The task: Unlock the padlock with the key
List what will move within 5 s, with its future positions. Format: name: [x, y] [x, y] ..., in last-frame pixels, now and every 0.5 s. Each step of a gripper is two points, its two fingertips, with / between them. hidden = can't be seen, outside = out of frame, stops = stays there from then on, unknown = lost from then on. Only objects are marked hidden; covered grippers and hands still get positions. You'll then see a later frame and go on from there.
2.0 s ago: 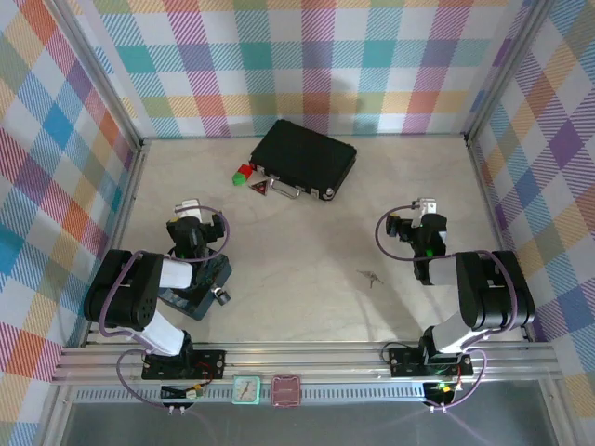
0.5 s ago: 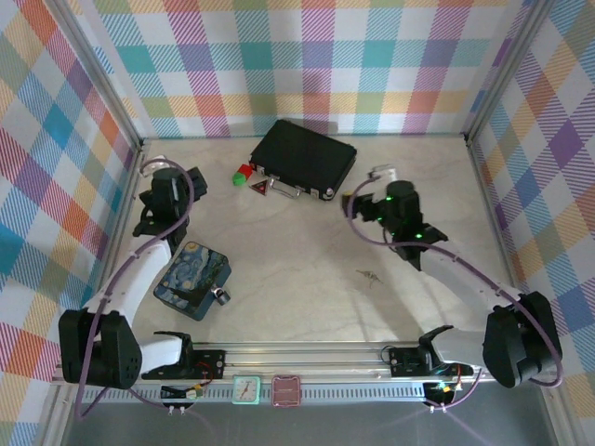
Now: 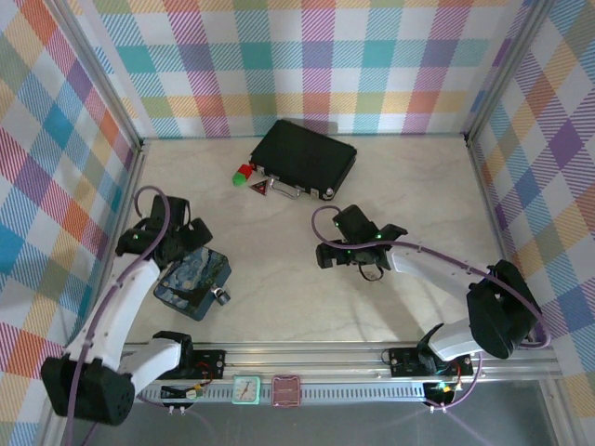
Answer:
blue painted tin box: [192, 281] [192, 281] [242, 245] [253, 242] [261, 241] [271, 241] stops
small metal padlock: [221, 296] [221, 296] [263, 257] [272, 256] [275, 259] [280, 264] stops
small keys on a ring: [371, 278] [371, 278] [371, 278] [371, 278] [371, 278] [370, 277] [367, 276] [363, 266] [358, 251] [350, 238] [347, 232]
robot's left gripper: [169, 255]/[200, 235] [207, 269]/[238, 254] [257, 231]/[287, 224] [235, 216]/[264, 205] [257, 207]/[284, 198] [286, 196]/[314, 189] [272, 206]/[299, 194] [309, 221]/[333, 207] [316, 226]/[334, 208] [331, 226]/[343, 215] [340, 221]/[346, 216]
robot's right gripper: [324, 256]/[355, 251] [337, 247]/[370, 243] [350, 245]/[383, 244] [358, 244]/[390, 246] [367, 260]/[387, 263] [364, 274]/[379, 277] [370, 276]/[373, 276] [367, 267]/[368, 267] [361, 250]/[362, 250] [353, 234]/[353, 234] [350, 230]/[350, 231]

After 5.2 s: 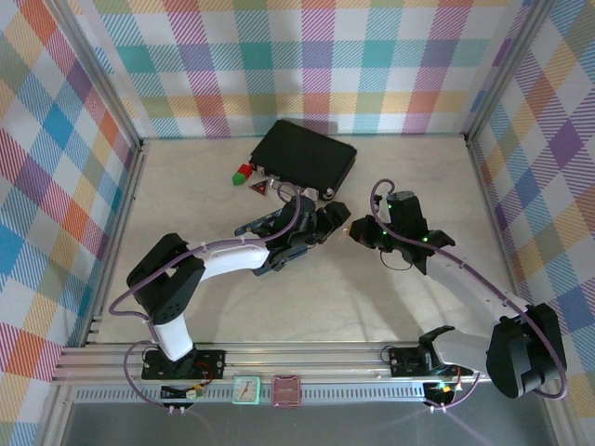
small keys on a ring: [347, 231] [353, 263] [364, 286] [369, 293] [368, 294] [367, 297] [369, 294] hidden [353, 236] [348, 224] [353, 238]
robot's left gripper: [337, 225]/[349, 213] [320, 217]/[334, 204] [317, 216]/[331, 203] [310, 218]/[324, 205] [305, 214]/[319, 200] [304, 214]/[318, 200] [303, 216]/[317, 202] [314, 214]/[325, 199] [327, 222]/[337, 208] [331, 216]/[339, 203] [326, 224]/[335, 208]
robot's right gripper: [350, 230]/[350, 231] [353, 259]/[353, 260] [361, 282]/[374, 285] [358, 284]/[372, 284] [360, 290]/[371, 290] [362, 295]/[369, 295] [364, 284]/[366, 284] [356, 246]/[357, 246] [350, 230]/[350, 230] [351, 219]/[351, 219] [352, 221]/[353, 221]

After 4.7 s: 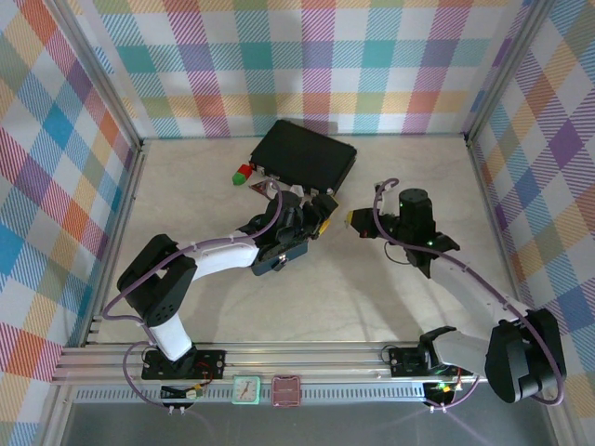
small keys on a ring: [347, 221] [357, 249] [369, 278] [370, 278] [369, 276] [368, 275] [368, 275] [364, 250] [363, 239] [361, 227] [363, 227]
robot's left gripper: [329, 220]/[338, 205] [319, 224]/[330, 210] [317, 222]/[329, 208] [313, 219]/[325, 205] [311, 216]/[323, 202] [308, 216]/[320, 202] [305, 217]/[317, 202] [306, 217]/[317, 202] [324, 215]/[334, 204] [336, 217]/[343, 210] [349, 223]/[357, 216]
robot's right gripper: [349, 215]/[350, 215] [356, 245]/[357, 245] [368, 272]/[378, 275] [370, 274]/[384, 277] [371, 276]/[380, 278] [370, 269]/[382, 272] [372, 273]/[376, 274] [369, 263]/[370, 263] [367, 236]/[368, 237] [366, 223]/[366, 224] [369, 223]/[369, 224]

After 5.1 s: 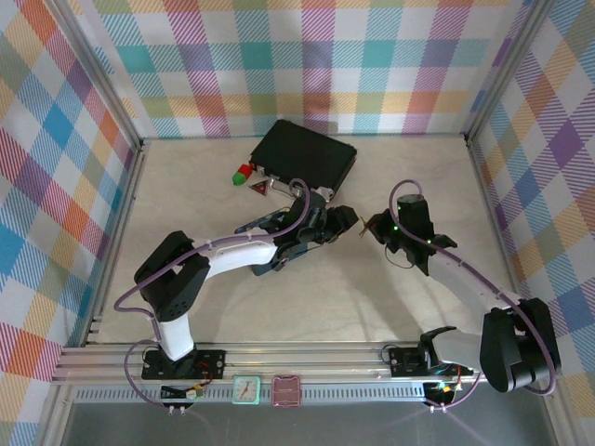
small keys on a ring: [363, 227] [362, 224] [360, 222] [352, 216] [349, 212] [349, 207] [346, 209] [345, 214] [345, 213] [342, 208] [342, 202]
robot's left gripper: [350, 225]/[358, 219] [353, 224]/[362, 216] [358, 220]/[358, 220] [339, 199]/[340, 199] [346, 202]/[346, 202] [348, 199]/[348, 199] [350, 200]/[350, 200] [323, 191]/[338, 185] [298, 201]/[318, 185] [322, 206]/[334, 188] [330, 207]/[338, 193]
robot's right gripper: [370, 223]/[370, 224] [368, 223]/[369, 224] [366, 225]/[366, 225] [362, 205]/[371, 209] [351, 207]/[355, 207] [348, 213]/[349, 212] [347, 213]/[347, 213] [349, 219]/[349, 219] [350, 217]/[350, 217] [348, 213]/[348, 213] [346, 206]/[347, 206]

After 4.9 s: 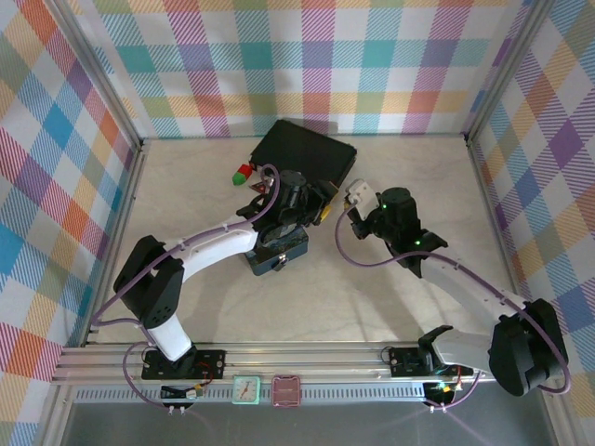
small keys on a ring: [342, 202] [340, 202] [339, 203] [339, 200] [339, 196] [340, 194] [341, 193] [343, 192] [325, 223] [303, 261] [290, 284]
robot's left gripper: [330, 206]/[337, 193] [335, 201]/[338, 193] [338, 198]/[338, 197] [338, 176]/[338, 176] [340, 175]/[340, 175] [344, 176]/[344, 176] [345, 174]/[345, 174] [344, 176]/[344, 176] [335, 178]/[342, 176] [292, 197]/[311, 189] [281, 209]/[303, 196]
robot's right gripper: [347, 205]/[348, 205] [345, 209]/[346, 208] [340, 213]/[348, 206] [350, 197]/[361, 196] [346, 191]/[351, 190] [344, 192]/[346, 191] [343, 192]/[345, 191] [344, 190]/[345, 189] [343, 192]/[344, 191] [345, 207]/[345, 207] [332, 235]/[335, 235]

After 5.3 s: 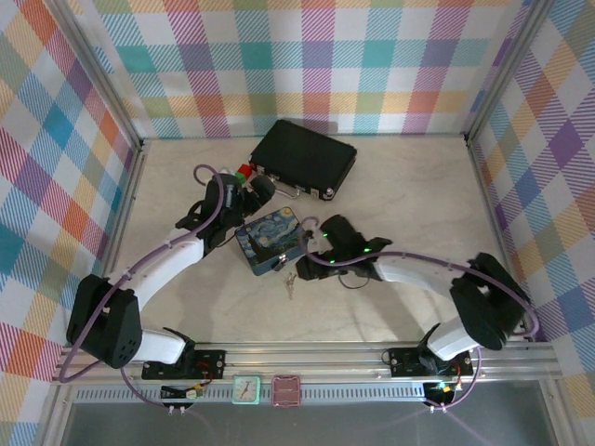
small keys on a ring: [290, 284] [291, 287] [297, 291] hidden [352, 256] [352, 262] [351, 266] hidden hidden hidden [357, 234]
robot's left gripper: [246, 205]/[268, 185] [225, 210]/[245, 187] [220, 213]/[240, 190] [248, 206]/[268, 188] [300, 212]/[318, 195] [303, 207]/[320, 190] [297, 205]/[315, 188] [293, 203]/[311, 186] [293, 203]/[310, 186] [301, 206]/[317, 188] [331, 222]/[341, 212]
robot's right gripper: [298, 271]/[309, 268] [286, 283]/[298, 277] [299, 279]/[299, 279] [327, 262]/[328, 262] [352, 235]/[352, 236] [360, 261]/[373, 264] [348, 261]/[363, 262] [351, 261]/[362, 261] [355, 260]/[356, 260] [364, 247]/[364, 248] [363, 232]/[363, 232]

